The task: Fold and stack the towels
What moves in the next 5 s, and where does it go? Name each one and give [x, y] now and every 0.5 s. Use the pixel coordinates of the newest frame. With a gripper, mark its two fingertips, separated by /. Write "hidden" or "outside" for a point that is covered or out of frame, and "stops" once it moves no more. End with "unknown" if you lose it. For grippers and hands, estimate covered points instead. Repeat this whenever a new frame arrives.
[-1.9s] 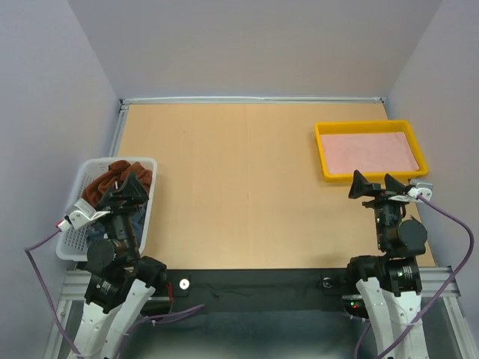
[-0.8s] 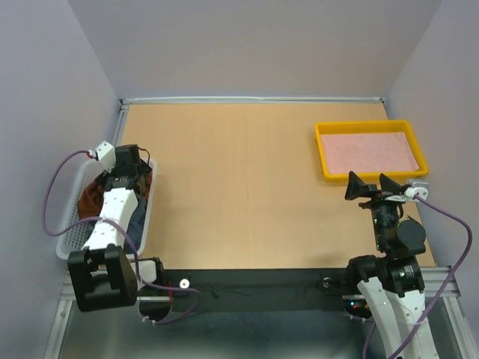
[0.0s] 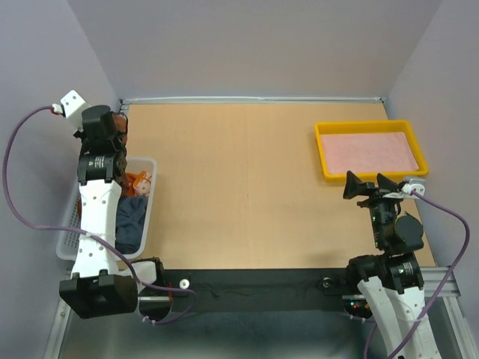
brown towel: [106, 165] [160, 184] [214, 202] [247, 213] [248, 214] [249, 214] [252, 213] [254, 212] [254, 212] [247, 212] [248, 214]
robot's left gripper: [105, 130]/[105, 130] [185, 66]/[185, 66] [240, 172]/[245, 173] [229, 207]/[247, 209] [232, 199]/[248, 198] [230, 209]/[245, 208] [240, 191]/[255, 191] [264, 181]/[276, 181] [268, 184]/[268, 184] [234, 175]/[234, 175] [220, 189]/[241, 187]
robot's right gripper: [348, 169]/[374, 171] [337, 150]/[363, 151] [323, 151]/[348, 150] [297, 164]/[314, 164] [255, 171]/[268, 170] [272, 186]/[272, 186] [293, 194]/[293, 194] [292, 196]/[292, 196] [291, 194]/[291, 194] [290, 181]/[290, 181] [294, 176]/[307, 178]

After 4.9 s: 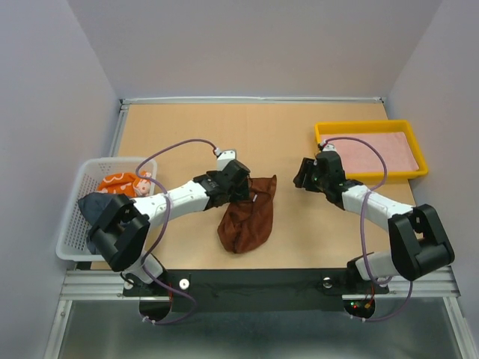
brown towel: [248, 214] [248, 214] [248, 214] [250, 209] [250, 208] [236, 212] [251, 206] [256, 204] [256, 204] [256, 204] [254, 201]
robot's left gripper: [222, 193]/[243, 192] [211, 179]/[230, 175] [211, 184]/[230, 181] [211, 183]/[229, 179] [193, 175]/[211, 168] [171, 175]/[188, 165] [186, 183]/[204, 176] [233, 174]/[251, 180] [259, 192]/[268, 200] [262, 198]/[265, 201] [258, 184]/[258, 184]
robot's right gripper: [294, 179]/[306, 181] [278, 159]/[293, 162] [267, 174]/[278, 175] [281, 166]/[281, 166] [241, 153]/[241, 153] [191, 164]/[191, 164] [282, 159]/[282, 159] [291, 168]/[291, 168] [292, 175]/[292, 175] stops

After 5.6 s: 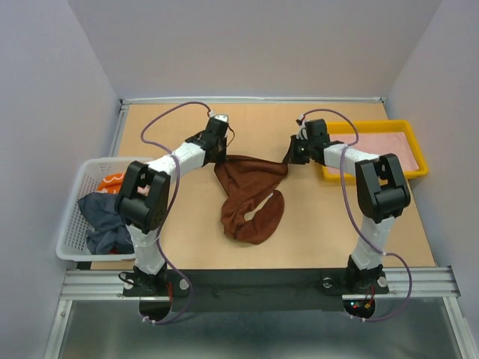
brown towel: [251, 197] [252, 197] [252, 197] [252, 197] [252, 197] [252, 197] [251, 192] [249, 183] [247, 172] [244, 149] [244, 132]
robot's left gripper: [219, 158]/[221, 158] [209, 149]/[223, 152] [221, 156]/[231, 164] [217, 159]/[224, 167] [221, 159]/[227, 166] [219, 162]/[223, 167] [218, 159]/[218, 159] [208, 147]/[208, 147] [204, 116]/[204, 116] [173, 60]/[173, 60] [154, 88]/[154, 88]
robot's right gripper: [283, 161]/[283, 161] [280, 157]/[280, 157] [280, 159]/[280, 159] [280, 159]/[280, 159] [280, 160]/[280, 160] [280, 160]/[280, 160] [280, 160]/[280, 160] [281, 155]/[281, 155] [283, 124]/[283, 124] [305, 54]/[305, 54] [343, 75]/[343, 75]

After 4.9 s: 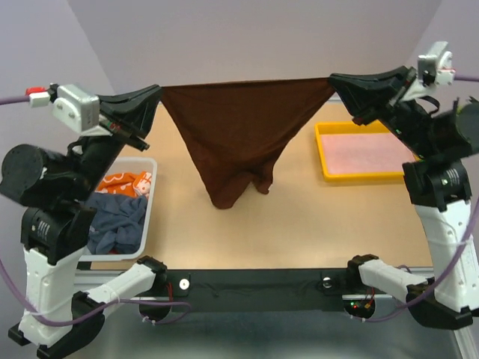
brown towel: [242, 130] [249, 141] [248, 159] [246, 170] [247, 169] [247, 173] [247, 179] [248, 186] [248, 187] [248, 185] [246, 177]
robot's left gripper: [158, 84]/[158, 84] [152, 68]/[152, 68] [188, 54]/[188, 54] [195, 95]/[195, 95] [196, 98]/[196, 98] [195, 100]/[195, 100] [199, 129]/[199, 129] [200, 150]/[200, 150] [203, 182]/[203, 182] [208, 200]/[208, 200] [206, 186]/[206, 186]
robot's right gripper: [334, 69]/[334, 69] [356, 47]/[356, 47] [300, 53]/[300, 53] [278, 92]/[278, 92] [278, 99]/[278, 99] [285, 100]/[285, 100] [290, 124]/[290, 124] [295, 141]/[295, 141] [295, 172]/[295, 172] [290, 195]/[290, 195] [287, 184]/[287, 184]

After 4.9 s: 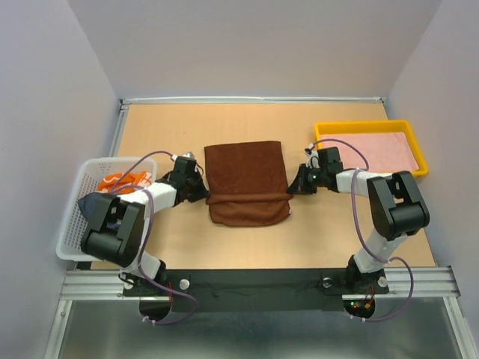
brown towel: [247, 183] [246, 174] [245, 175] [246, 177] [246, 177] [246, 177] [246, 177] [246, 177] [246, 177] [246, 180] [249, 182]
robot's left gripper: [207, 194]/[207, 194] [203, 177]/[203, 177] [197, 167]/[197, 167] [204, 201]/[204, 201] [202, 201]/[204, 200] [204, 206]/[218, 201] [206, 220]/[218, 214] [207, 216]/[217, 210] [208, 214]/[215, 210] [206, 216]/[207, 215] [208, 216]/[208, 216]
robot's right gripper: [288, 190]/[288, 190] [288, 173]/[288, 173] [291, 162]/[291, 162] [292, 193]/[292, 193] [293, 196]/[296, 196] [289, 188]/[302, 191] [280, 205]/[293, 210] [285, 209]/[286, 209] [286, 210]/[286, 210] [290, 212]/[290, 212] [295, 215]/[295, 215]

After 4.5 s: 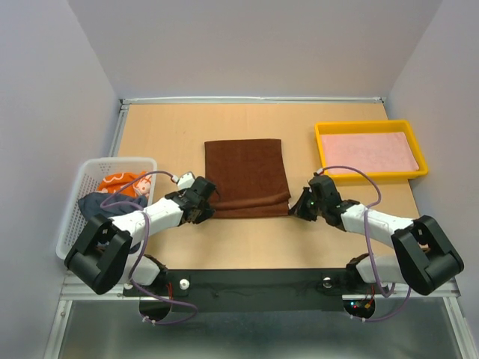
brown towel: [246, 179] [248, 182] [250, 185] [251, 187] stops
robot's left gripper: [206, 215]/[207, 215] [208, 216]/[208, 216] [204, 223]/[210, 219] [201, 218]/[211, 213] [221, 218]/[226, 217] [224, 229]/[227, 229] [218, 221]/[231, 220] [207, 207]/[224, 205] [206, 210]/[223, 208] [205, 213]/[222, 211] [205, 215]/[221, 211]
robot's right gripper: [290, 211]/[290, 211] [295, 215]/[295, 215] [296, 218]/[299, 220] [295, 201]/[300, 202] [290, 209]/[290, 209] [291, 227]/[291, 227] [289, 212]/[294, 212] [281, 198]/[290, 195] [276, 205]/[285, 202] [277, 218]/[285, 216] [282, 227]/[289, 226]

